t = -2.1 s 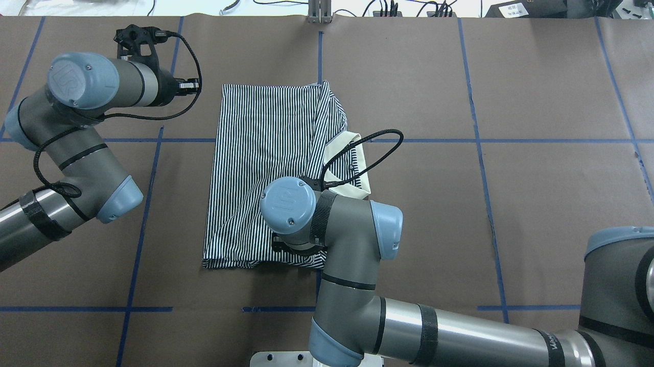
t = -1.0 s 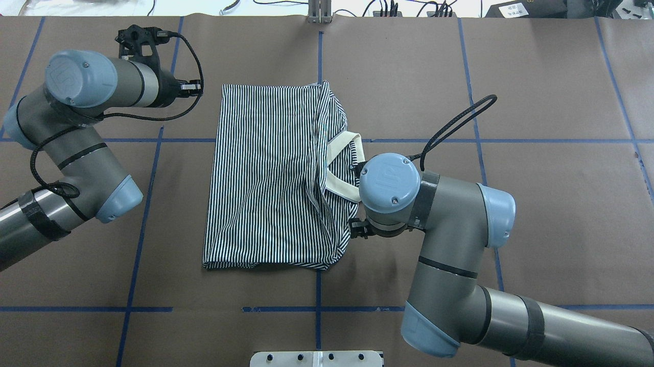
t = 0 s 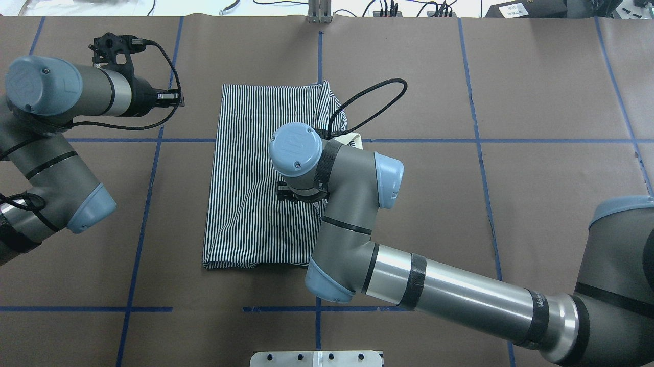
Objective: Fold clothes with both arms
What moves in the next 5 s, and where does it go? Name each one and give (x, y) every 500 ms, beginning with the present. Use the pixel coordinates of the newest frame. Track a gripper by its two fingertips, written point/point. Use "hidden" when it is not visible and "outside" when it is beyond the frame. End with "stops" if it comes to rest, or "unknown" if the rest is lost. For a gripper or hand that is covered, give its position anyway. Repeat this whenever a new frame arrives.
robot's right gripper: (298, 200)/(335, 198) (317, 199)/(353, 196) (364, 194)/(401, 187) (333, 170)/(371, 166) (309, 159)/(345, 158) (329, 160)/(364, 158) (357, 158)/(392, 157) (326, 184)/(358, 195) (316, 219)/(340, 233) (325, 233)/(349, 248) (322, 240)/(346, 255)

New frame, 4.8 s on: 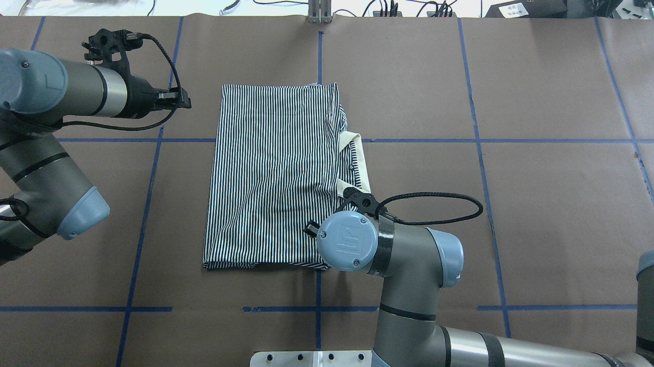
striped shirt with white collar: (278, 178) (278, 178) (278, 178) (278, 178) (278, 178) (284, 182) (293, 188) (296, 191) stops
robot's left gripper: (176, 105)/(190, 104) (175, 106)/(189, 104) (175, 105)/(189, 103) (175, 104)/(189, 102) (175, 104)/(189, 102) (177, 106)/(192, 103) (211, 174)/(232, 163) (214, 257)/(243, 241) (223, 274)/(247, 263) (232, 284)/(249, 276) (237, 286)/(250, 280)
robot's right gripper: (323, 239)/(347, 254) (323, 241)/(347, 256) (321, 241)/(343, 255) (320, 244)/(337, 255) (327, 249)/(330, 251) (334, 249)/(336, 250) (352, 251)/(353, 252) (358, 252)/(360, 253) stops

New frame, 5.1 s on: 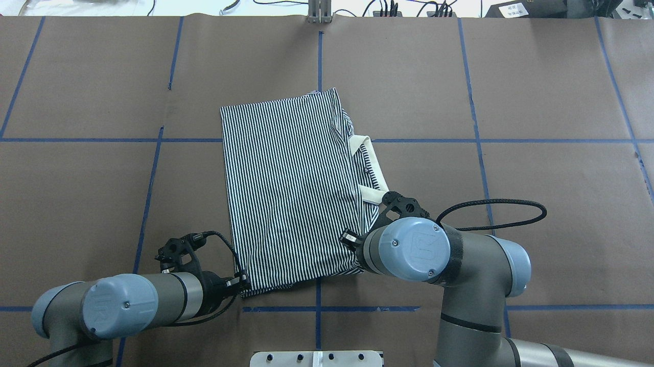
striped shirt with white collar: (297, 192) (297, 192) (298, 192) (299, 192) (301, 194) (312, 202) (312, 191) (316, 177) (313, 170) stops
robot's left gripper: (238, 288)/(250, 283) (243, 291)/(251, 287) (236, 294)/(254, 286) (244, 293)/(253, 289) (253, 289)/(254, 288) (254, 289)/(255, 289) (262, 228)/(263, 228) (252, 175)/(253, 175) (244, 140)/(245, 140) (230, 112)/(246, 107) (267, 139)/(267, 139)
robot's right gripper: (360, 253)/(361, 254) (360, 253)/(361, 254) (360, 253)/(362, 254) (360, 253)/(362, 254) (363, 253)/(365, 254) (385, 269)/(387, 271) (365, 203)/(366, 204) (349, 140)/(351, 141) (339, 114)/(343, 117) (335, 77)/(362, 98) (341, 79)/(370, 102)

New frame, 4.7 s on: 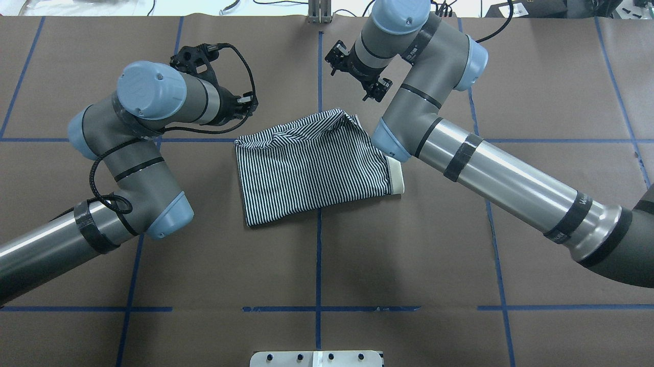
robot's left gripper: (240, 116)/(252, 112) (281, 157)/(281, 157) (287, 162)/(287, 162) (271, 101)/(272, 101) (246, 72)/(247, 72) (223, 73)/(223, 73) (210, 80)/(211, 80) (193, 84)/(193, 84) (129, 69)/(129, 69) (5, 38)/(6, 39) outside
robot's right gripper: (335, 74)/(364, 97) (343, 84)/(373, 106) (340, 91)/(371, 113) (341, 106)/(371, 127) (324, 128)/(355, 147) (321, 144)/(333, 151) (325, 117)/(325, 117) (353, 68)/(353, 68) (454, 57)/(454, 57) (589, 56)/(589, 57) outside

